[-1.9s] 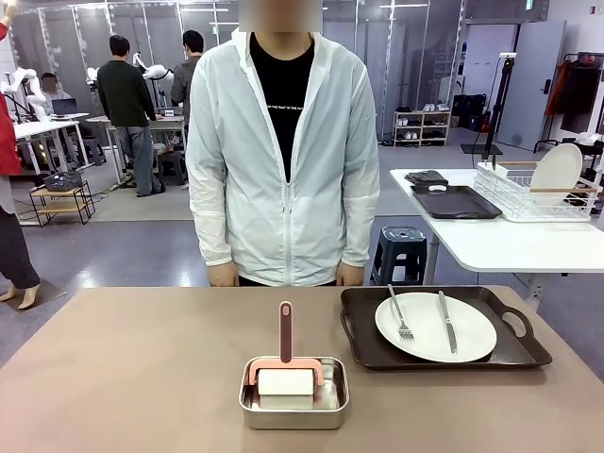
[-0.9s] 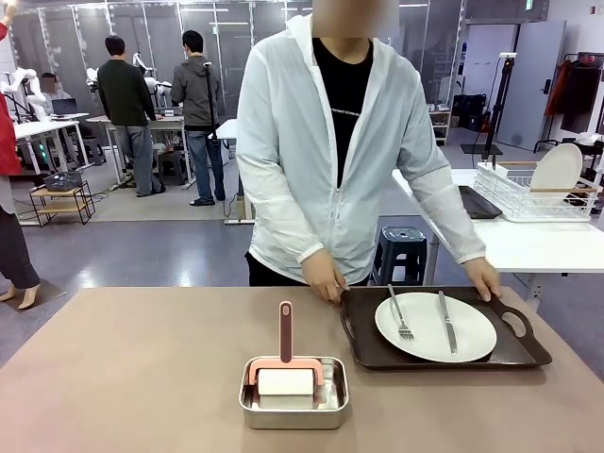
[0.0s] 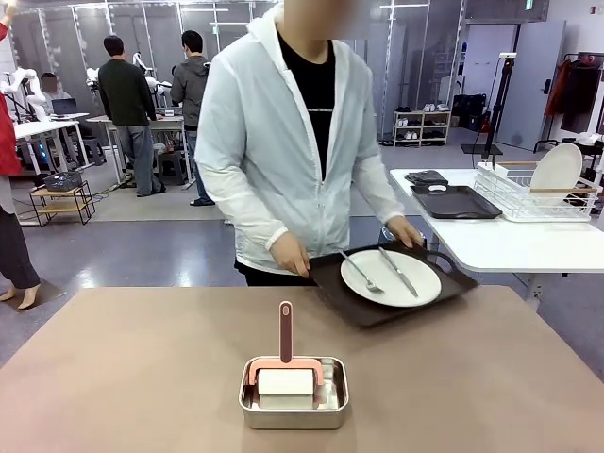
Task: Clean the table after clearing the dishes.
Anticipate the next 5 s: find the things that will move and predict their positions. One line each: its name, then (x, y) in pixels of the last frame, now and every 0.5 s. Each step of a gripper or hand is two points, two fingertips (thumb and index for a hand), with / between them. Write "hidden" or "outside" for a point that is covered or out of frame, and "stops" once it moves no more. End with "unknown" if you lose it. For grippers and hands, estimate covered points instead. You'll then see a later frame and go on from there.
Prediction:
dark brown serving tray: (389, 282) (392, 236) (429, 203) (449, 197) (454, 200) stops
white plate: (391, 277) (393, 232) (428, 200) (442, 192) (448, 195) stops
metal fork: (361, 273) (372, 234) (421, 202) (437, 193) (445, 197) (447, 198) (448, 200) (448, 200) (448, 200) hidden hidden
metal table knife: (399, 273) (395, 227) (428, 197) (441, 190) (447, 193) stops
hand on the left: (309, 265)/(307, 277) (332, 239)/(327, 245) (403, 210)/(397, 217) (431, 202)/(427, 210) (443, 203)/(438, 210) (437, 215)/(431, 224) outside (457, 192)/(450, 200) (456, 194)/(450, 202) outside outside
hand on the right: (410, 245)/(422, 244) (383, 207)/(393, 205) (396, 185)/(404, 182) (406, 176)/(412, 176) outside outside outside outside outside outside outside
robot's right gripper: outside outside outside outside (580, 235)/(577, 204) (475, 225)/(461, 212) (422, 252)/(406, 255) (349, 264)/(337, 279) (352, 264)/(340, 278) (322, 285)/(312, 301) (301, 303)/(295, 320)

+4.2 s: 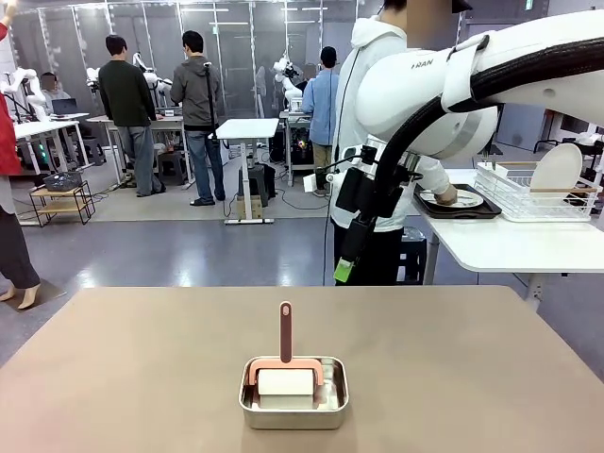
metal fork: (448, 200) hidden hidden hidden hidden hidden hidden hidden hidden (494, 164) hidden
pink lint roller: (286, 363) (286, 363) (286, 363) (286, 363) (286, 363) (286, 363) (286, 363) (286, 358) (291, 331) (324, 301) (367, 304)
hand on the left: (456, 196)/(449, 203) outside outside outside outside outside outside outside outside (494, 154)/(492, 161) outside
robot's right gripper: (350, 264)/(339, 278) (304, 299)/(296, 317) (298, 304)/(294, 322) (293, 319)/(291, 336) (289, 327)/(287, 344) (287, 339)/(287, 342) (287, 338)/(286, 340) (286, 337)/(286, 340) (289, 301)/(287, 305) (332, 274)/(326, 275) (398, 287)/(390, 284)

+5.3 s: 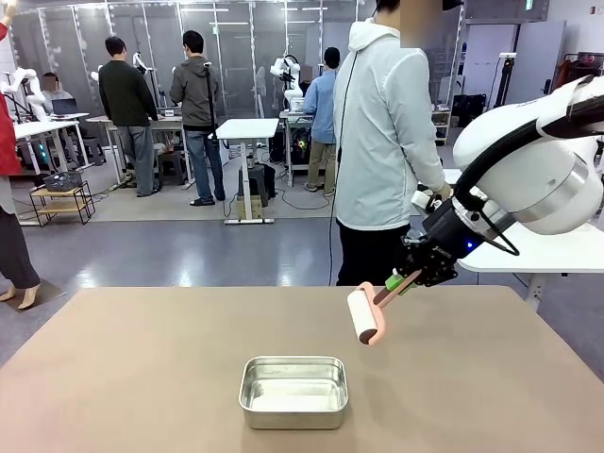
white plate: hidden (451, 197) (451, 197) (451, 197) (451, 197) (451, 197) (451, 197) (451, 196) (449, 190) (447, 185) (445, 179)
metal table knife: hidden hidden hidden (452, 160) (450, 155) (449, 150) (471, 132) (488, 145) (488, 150) (487, 156) (487, 162)
pink lint roller: (376, 306) (377, 310) (373, 321) (369, 333) (389, 337) (408, 342) (435, 341) (465, 339) (475, 337) (484, 336) (494, 335)
dark grey cloth: hidden hidden hidden (454, 170) (447, 168) (441, 166) (428, 163) (422, 163) (431, 163) (441, 162) (450, 162)
hand on the left: (449, 193)/(444, 199) (462, 176)/(459, 183) (456, 167)/(452, 175) (449, 159)/(445, 167) (452, 154)/(448, 164) (454, 149)/(450, 160) (473, 134)/(470, 143) (491, 132)/(489, 142) (481, 142)/(477, 151) (470, 151)/(466, 161) (459, 160)/(455, 171)
robot's right gripper: (397, 290)/(390, 286) (399, 294)/(392, 290) (396, 310)/(389, 305) (390, 321)/(384, 315) (393, 333)/(388, 327) (425, 332)/(419, 327) (457, 328)/(451, 323) (493, 320)/(485, 317) (513, 316)/(505, 313) stops

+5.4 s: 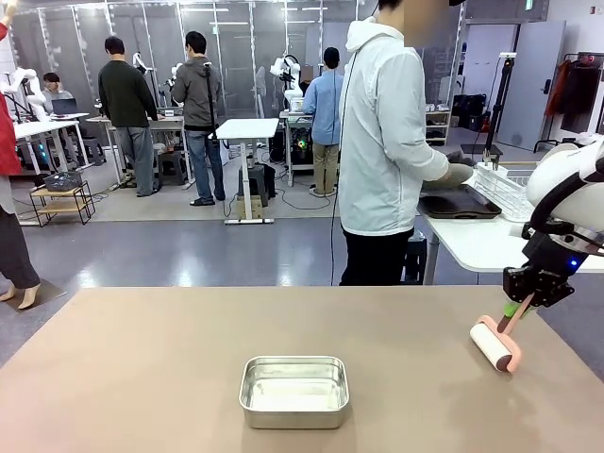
white plate: (444, 175) (461, 176) (448, 170) (464, 174) (480, 165) (496, 159) (513, 163) (530, 168) (540, 171) (544, 174) (545, 175)
pink lint roller: (501, 334) (531, 333) (557, 331) (569, 288) (576, 275) (580, 263) (574, 257) (568, 251) (507, 249) (409, 247) (358, 284)
dark grey cloth: (458, 161) (450, 164) (473, 160) (448, 160) (444, 168) (439, 175) (435, 169) (431, 164) hidden hidden hidden
hand on the left: (450, 168)/(446, 178) (462, 164)/(457, 177) (456, 156)/(450, 171) (462, 161)/(457, 176) (479, 157)/(474, 170) (497, 153)/(492, 165) (520, 153)/(516, 165) (542, 153)/(540, 164) (531, 169)/(529, 180) (498, 196)/(493, 207) outside
robot's right gripper: (517, 314)/(508, 311) (544, 312)/(536, 311) (570, 310)/(560, 308) (583, 265)/(574, 264) (600, 236)/(590, 235) (597, 244)/(587, 244) (597, 244)/(587, 243) (595, 242)/(585, 242) (519, 199)/(513, 203) (414, 212)/(413, 218) (347, 280)/(348, 287)

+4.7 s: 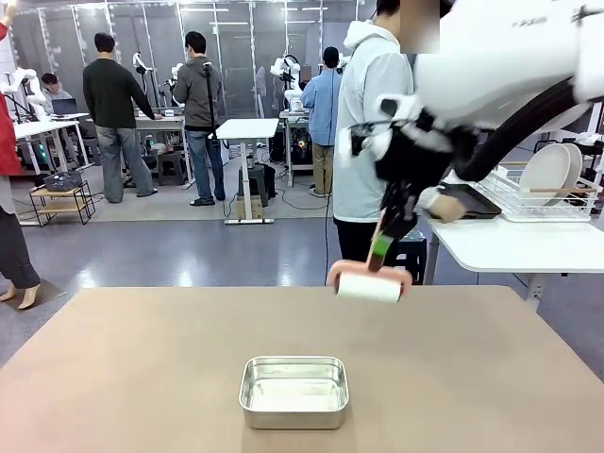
pink lint roller: (373, 267) (348, 295) (322, 322) (306, 339) (297, 349) (290, 359) (290, 363) stops
hand on the left: (465, 209)/(457, 219) outside outside outside outside outside outside (258, 255)/(252, 265) outside outside (284, 265)/(280, 274)
hand on the right: outside outside outside outside outside outside outside outside (377, 264)/(381, 273) (393, 269)/(396, 277) (386, 268)/(386, 276)
robot's right gripper: (380, 241)/(380, 248) (328, 300)/(329, 308) (313, 304)/(312, 312) (314, 307)/(313, 316) (297, 322)/(296, 330) (288, 336)/(287, 344) (288, 347)/(287, 355) (291, 336)/(289, 354) (293, 318)/(290, 345) (298, 290)/(294, 325) (307, 272)/(299, 308)

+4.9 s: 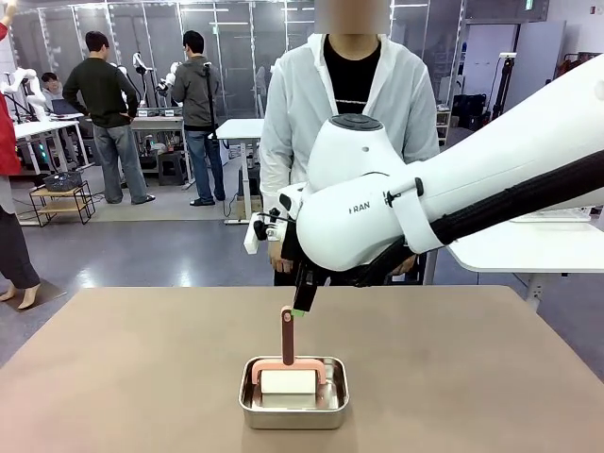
hand on the left: (292, 264)/(288, 273) (252, 269)/(247, 277) (217, 274)/(213, 282) (227, 279)/(223, 288) (243, 277)/(239, 286) stops
hand on the right: (393, 267)/(393, 275) (360, 273)/(361, 281) (323, 279)/(328, 288) (330, 278)/(336, 288) (340, 277)/(343, 285) stops
robot's right gripper: (305, 276)/(297, 312) (327, 269)/(316, 304) (364, 279)/(349, 305) (369, 282)/(354, 306) (369, 281)/(353, 305) (369, 281)/(353, 305) (404, 264)/(384, 257) (535, 257)/(524, 219) outside outside outside

